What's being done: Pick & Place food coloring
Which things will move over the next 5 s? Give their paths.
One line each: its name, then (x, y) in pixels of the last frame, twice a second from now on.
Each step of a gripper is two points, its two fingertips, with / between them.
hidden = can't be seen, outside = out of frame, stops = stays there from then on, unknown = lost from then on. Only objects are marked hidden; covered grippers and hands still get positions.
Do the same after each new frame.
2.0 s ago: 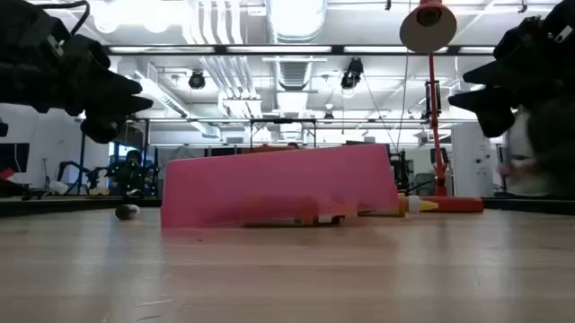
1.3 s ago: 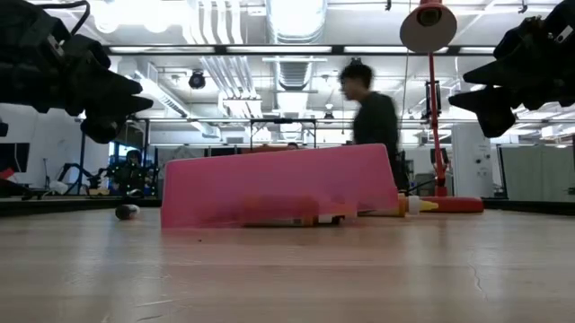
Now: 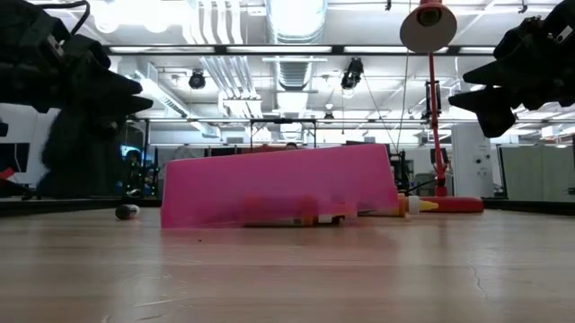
robot's left gripper: (148, 117)/(143, 107) (148, 117)/(143, 107) (148, 117)/(143, 107) (153, 117)/(151, 107) (159, 105)/(160, 91) (155, 103)/(157, 90) (164, 123)/(167, 117) (174, 151)/(174, 151) (173, 156)/(174, 156) (172, 167)/(172, 167) (175, 164)/(175, 164)
robot's right gripper: (462, 83)/(450, 102) (462, 83)/(450, 102) (454, 66)/(448, 93) (437, 85)/(439, 107) (432, 87)/(434, 110) (403, 98)/(410, 120) (400, 141)/(415, 157) (396, 152)/(413, 167) (392, 165)/(410, 181) (391, 164)/(398, 171) (391, 164)/(392, 164)

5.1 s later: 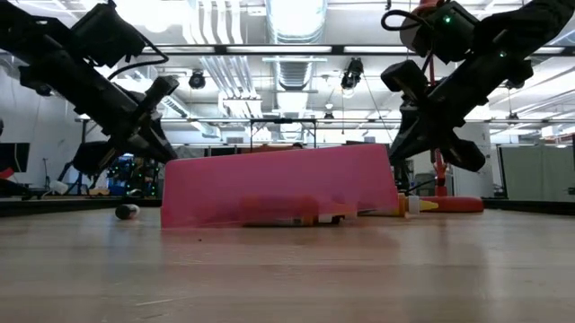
pink plastic bin: (279, 187) (279, 187) (279, 187) (279, 187) (269, 188) (267, 183) (276, 174) (275, 155) (266, 132) (248, 126) (227, 143)
robot's left gripper: (178, 160)/(178, 160) (175, 173)/(175, 173) (181, 194)/(181, 194) (181, 192)/(181, 192) (177, 203)/(177, 203) (182, 201)/(182, 201) (194, 179)/(194, 179) (202, 131)/(202, 131) (198, 121)/(198, 121) (194, 93)/(194, 93) (179, 110)/(179, 110)
robot's right gripper: (388, 161)/(388, 161) (386, 159)/(386, 159) (383, 160)/(383, 160) (380, 171)/(380, 171) (368, 185)/(368, 186) (346, 175)/(346, 175) (344, 158)/(344, 158) (351, 126)/(351, 126) (344, 106)/(344, 107) (321, 113)/(321, 113) (296, 158)/(296, 157)

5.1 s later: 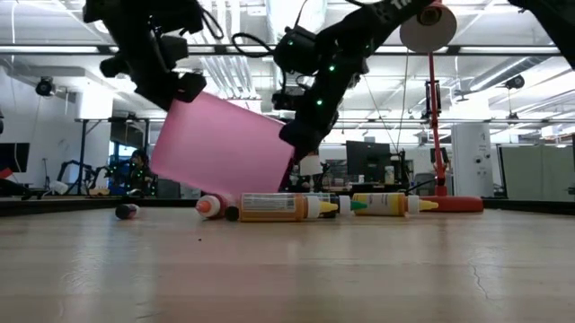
pink plastic bin: (223, 148) (219, 158) (210, 169) (206, 182) (205, 186) (183, 187) (154, 190) (135, 193) (145, 193) (169, 193) (193, 193)
robot's left gripper: (175, 116)/(175, 116) (153, 139)/(153, 139) (137, 152)/(137, 152) (147, 134)/(147, 134) (153, 151)/(153, 151) (131, 175)/(131, 175) (147, 160)/(147, 160) (148, 157)/(148, 157) (171, 170)/(171, 170) (205, 209)/(205, 209) (265, 180)/(265, 180)
robot's right gripper: (292, 161)/(292, 161) (286, 165)/(286, 165) (289, 167)/(289, 167) (293, 177)/(294, 177) (280, 176)/(280, 176) (269, 173)/(270, 173) (250, 159)/(250, 159) (273, 154)/(273, 154) (298, 120)/(298, 120) (369, 103)/(369, 103) (398, 110)/(398, 110)

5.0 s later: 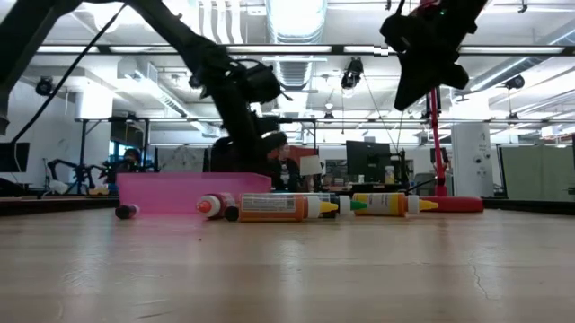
pink plastic bin: (193, 193) (196, 193) (196, 193) (196, 193) (196, 193) (213, 193) (235, 193) (241, 193) stops
robot's left gripper: (265, 180)/(265, 180) (253, 164)/(253, 164) (216, 139)/(216, 139) (142, 161)/(142, 161) (109, 194)/(109, 194) (141, 198)/(141, 198) (166, 195)/(166, 195) (161, 193)/(161, 193) (141, 167)/(141, 167) (145, 138)/(145, 138) (141, 135)/(141, 135)
robot's right gripper: (398, 110)/(398, 110) (394, 109)/(395, 110) (392, 113)/(392, 113) (385, 115)/(386, 116) (384, 115)/(384, 115) (384, 115)/(384, 115) (384, 115)/(384, 115) (381, 121)/(381, 121) (359, 140)/(365, 144) (342, 183)/(350, 185) (321, 205)/(327, 206)

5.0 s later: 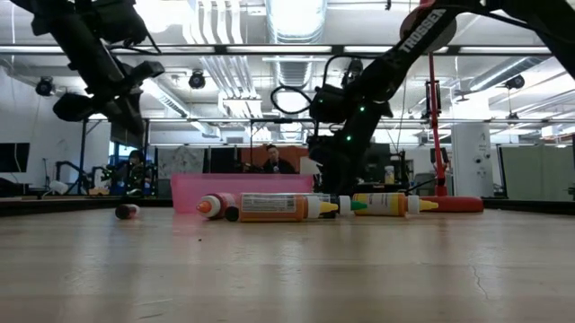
robot's left gripper: (141, 135)/(141, 135) (134, 145)/(134, 145) stops
robot's right gripper: (321, 205)/(327, 206) (317, 211)/(322, 211) (319, 213)/(321, 213) (307, 139)/(309, 140) (285, 125)/(294, 133) (356, 178)/(352, 176) (344, 177)/(341, 177) (342, 195)/(334, 191) (340, 209)/(336, 205) (339, 214)/(337, 212) (345, 201)/(344, 201)

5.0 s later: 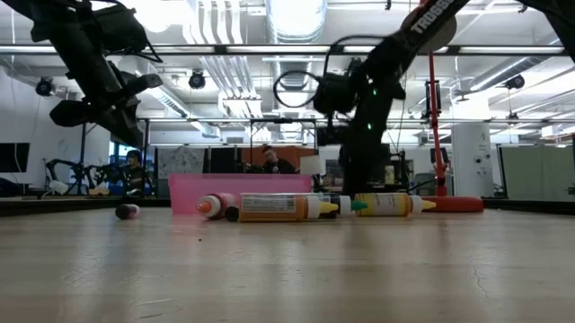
pink plastic bin: (240, 193) (240, 193) (240, 193) (240, 193) (232, 193) (228, 193) (226, 193) (219, 193) (210, 193) (204, 193) (203, 193)
robot's left gripper: (136, 144)/(136, 144) (138, 144)/(138, 144) (138, 144)/(138, 144) (138, 144)/(138, 144) (138, 144)/(138, 144) (138, 144)/(138, 144) (138, 145)/(138, 145) (137, 145)/(137, 145) (137, 145)/(137, 145) (137, 145)/(137, 145) (119, 168)/(119, 168)
robot's right gripper: (345, 201)/(344, 201) (274, 107)/(277, 110) (325, 148)/(326, 152) (315, 180)/(323, 182) (284, 156)/(293, 158) (331, 196)/(345, 200) (309, 206)/(322, 211) (291, 191)/(304, 196) (281, 186)/(295, 191) (283, 189)/(296, 194) (282, 211)/(296, 212)

